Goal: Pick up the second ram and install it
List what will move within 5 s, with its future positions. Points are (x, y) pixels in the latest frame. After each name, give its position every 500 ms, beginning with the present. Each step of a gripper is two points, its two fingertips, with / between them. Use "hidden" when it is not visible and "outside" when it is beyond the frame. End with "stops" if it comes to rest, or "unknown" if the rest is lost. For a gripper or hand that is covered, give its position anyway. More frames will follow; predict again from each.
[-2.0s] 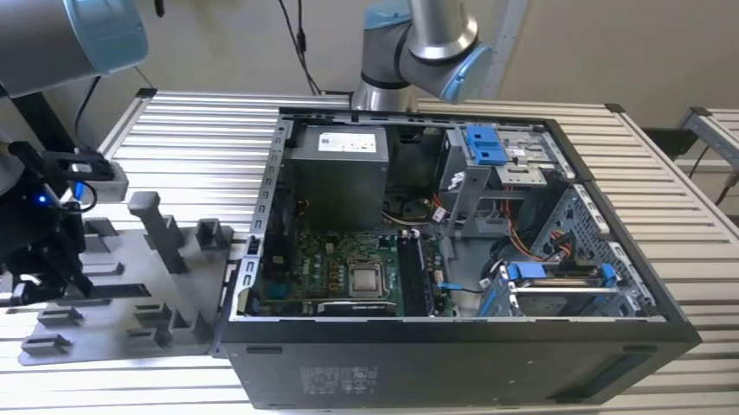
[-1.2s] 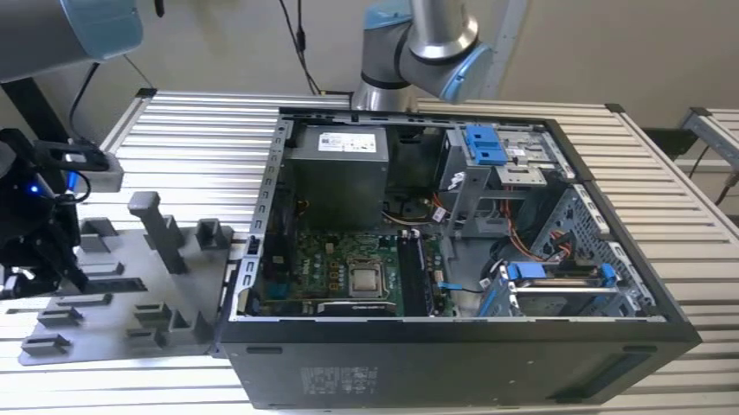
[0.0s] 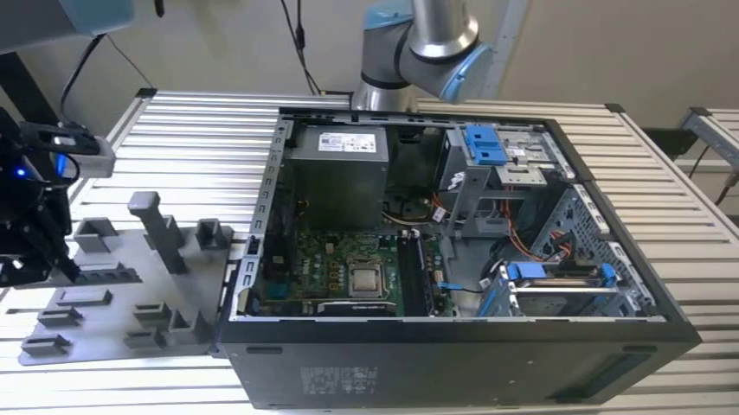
RAM stick: (72, 278) (69, 274) (66, 271) (62, 268) (59, 265) (56, 262) (52, 257) (47, 251) (42, 245) (38, 239) (34, 233)
gripper: (71, 282)/(69, 285) (67, 278)/(66, 282) (64, 275)/(63, 279) (62, 273)/(60, 276) (59, 270)/(57, 273) (55, 266)/(54, 269) (51, 261)/(49, 264) (45, 255)/(43, 259) (40, 250)/(38, 254) (35, 245)/(33, 248) (29, 239)/(27, 243)

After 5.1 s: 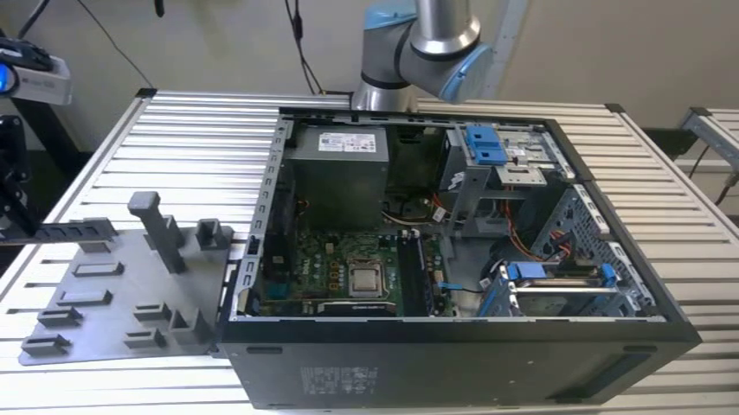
RAM stick: (33, 232) (26, 225) (19, 217) (11, 210) (4, 203) (3, 201) (3, 200) (3, 199) (8, 198) (20, 198) (36, 198)
gripper: (28, 238)/(26, 241) (23, 233)/(21, 236) (18, 227)/(16, 230) (9, 218)/(6, 221) (0, 209)/outside outside outside outside outside (13, 202)/(10, 206) (29, 202)/(26, 205)

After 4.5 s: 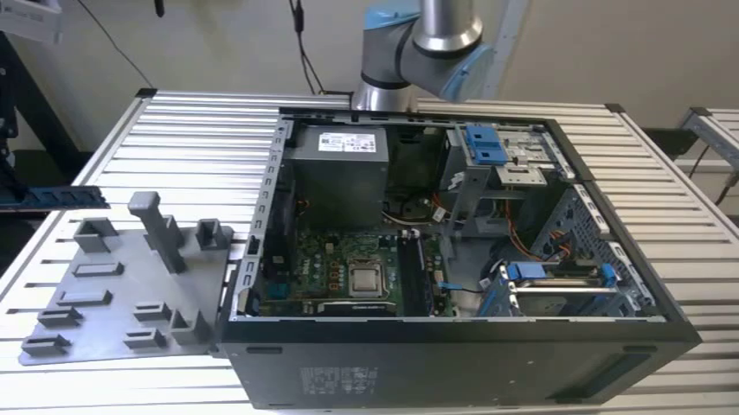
RAM stick: (20, 198) (36, 198) (53, 198) (73, 198) (93, 198) (113, 198) (133, 198) (154, 198) (176, 198) (196, 198) (217, 198)
gripper: (13, 202)/(10, 206) (29, 202)/(26, 205) (47, 201)/(44, 205) (66, 201)/(64, 205) (86, 201)/(84, 204) (106, 200)/(104, 204) (127, 200)/(125, 204) (148, 200)/(147, 203) (169, 199)/(168, 203) (190, 199)/(189, 202) (211, 199)/(210, 202)

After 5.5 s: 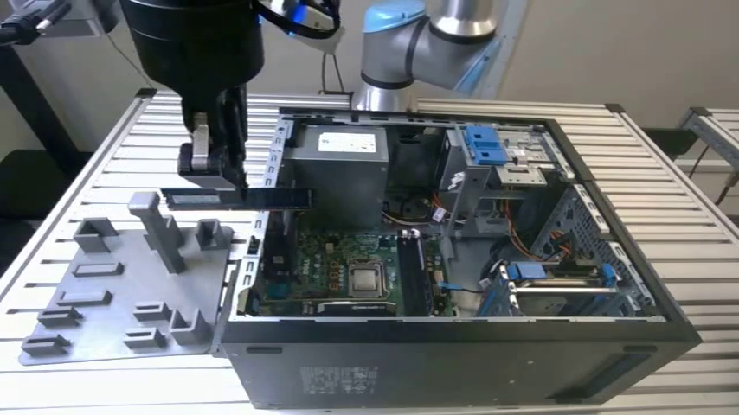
RAM stick: (238, 198) (260, 198) (283, 198) (304, 198) (325, 198) (347, 198) (368, 198) (388, 198) (408, 198) (428, 198) (444, 198)
gripper: (232, 198)/(231, 202) (254, 198)/(253, 201) (275, 197)/(275, 201) (296, 197)/(296, 200) (318, 197)/(318, 200) (339, 196)/(340, 200) (360, 196)/(361, 199) (380, 196)/(381, 199) (401, 195)/(402, 198) (422, 195)/(423, 198) (441, 194)/(442, 197)

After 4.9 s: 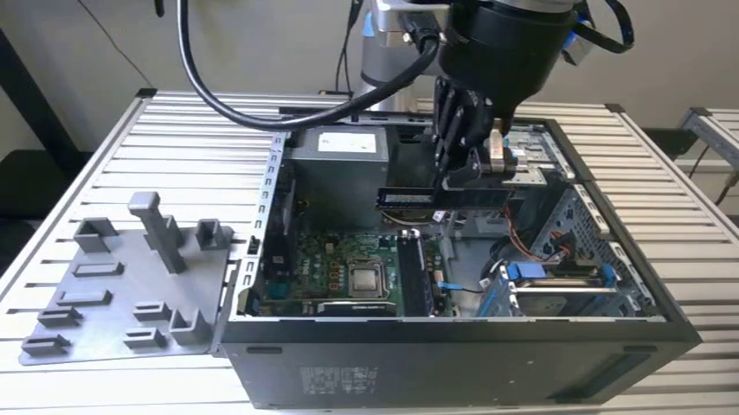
RAM stick: (443, 198) (448, 198) (453, 197) (458, 197) (460, 198) (462, 198) (463, 198) (461, 195) (460, 192) (458, 189) (456, 184)
gripper: (438, 194)/(439, 197) (448, 194)/(449, 197) (452, 193)/(453, 196) (454, 193)/(455, 196) (454, 194)/(455, 197) (456, 194)/(457, 197) (458, 194)/(459, 198) (459, 194)/(460, 198) (458, 192)/(459, 195) (454, 186)/(455, 189) (451, 180)/(452, 183)

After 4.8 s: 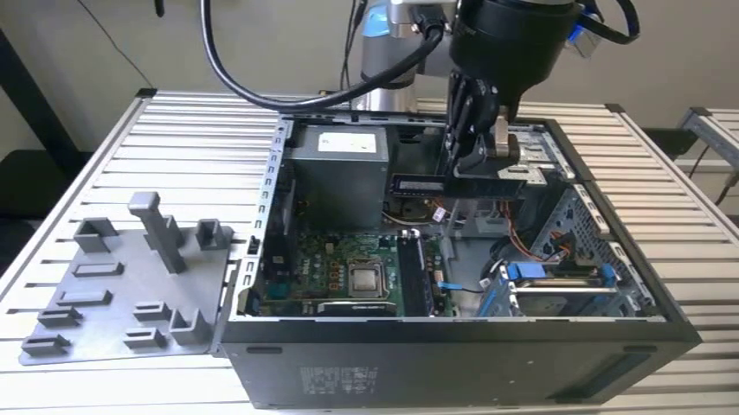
RAM stick: (457, 187) (453, 179) (449, 172) (446, 165) (443, 158) (440, 151) stops
gripper: (452, 183)/(453, 186) (448, 176)/(449, 179) (444, 169)/(445, 172) (440, 161)/(441, 164) (437, 153)/(437, 156) (434, 146)/(435, 148) stops

